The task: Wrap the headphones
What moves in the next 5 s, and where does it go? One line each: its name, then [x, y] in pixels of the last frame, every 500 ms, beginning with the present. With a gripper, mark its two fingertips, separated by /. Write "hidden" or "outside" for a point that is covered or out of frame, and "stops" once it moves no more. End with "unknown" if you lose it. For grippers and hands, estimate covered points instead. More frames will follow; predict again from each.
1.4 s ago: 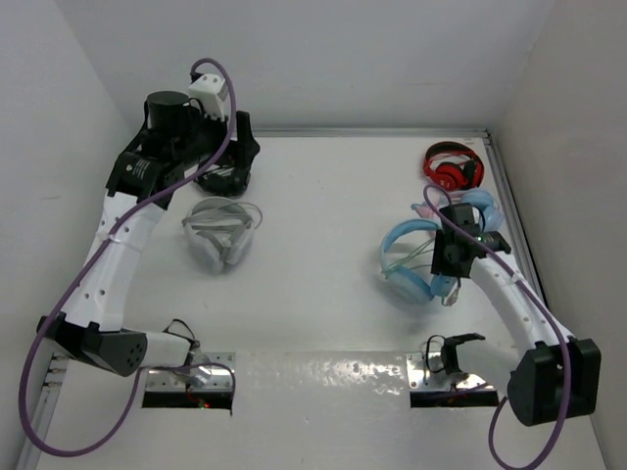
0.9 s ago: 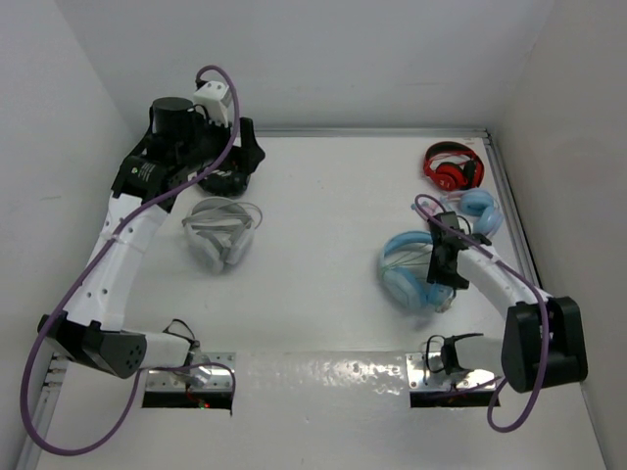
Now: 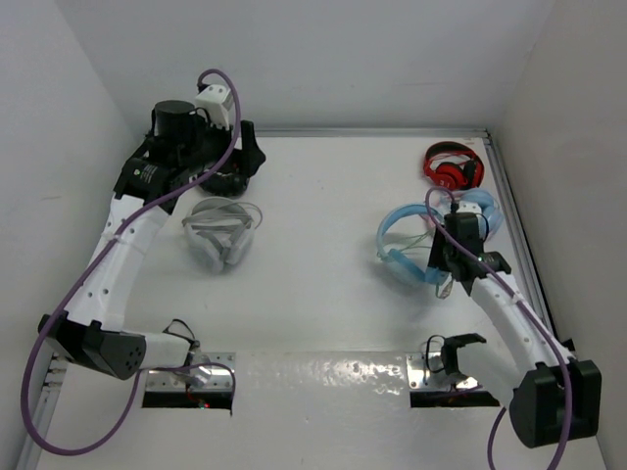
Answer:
light blue headphones with green cable: [413, 246] [398, 250] [406, 253] [426, 256] [429, 258] [431, 259] [431, 259] [431, 259] [431, 259] [435, 261] [438, 262]
robot's right gripper: [435, 257]/[451, 259] [412, 261]/[427, 261] [424, 262]/[438, 264] [444, 270]/[461, 275] [441, 258]/[472, 269] [467, 265]/[476, 269] [460, 206]/[476, 211] [450, 217]/[459, 220] [448, 225]/[451, 226] [472, 241]/[472, 241] [477, 249]/[490, 256]

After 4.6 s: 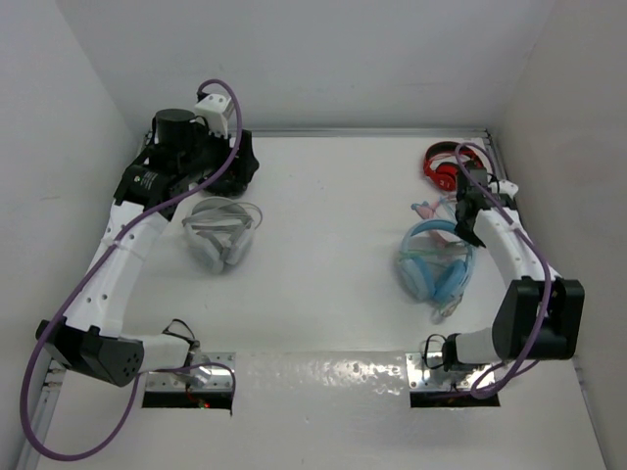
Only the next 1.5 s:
robot's left gripper: [225, 153]/[258, 163] [224, 153]/[257, 163] [223, 153]/[256, 163] [182, 163]/[220, 170]
robot's right gripper: [475, 242]/[475, 243] [478, 250]/[490, 257] [474, 243]/[487, 249] [454, 231]/[492, 246]

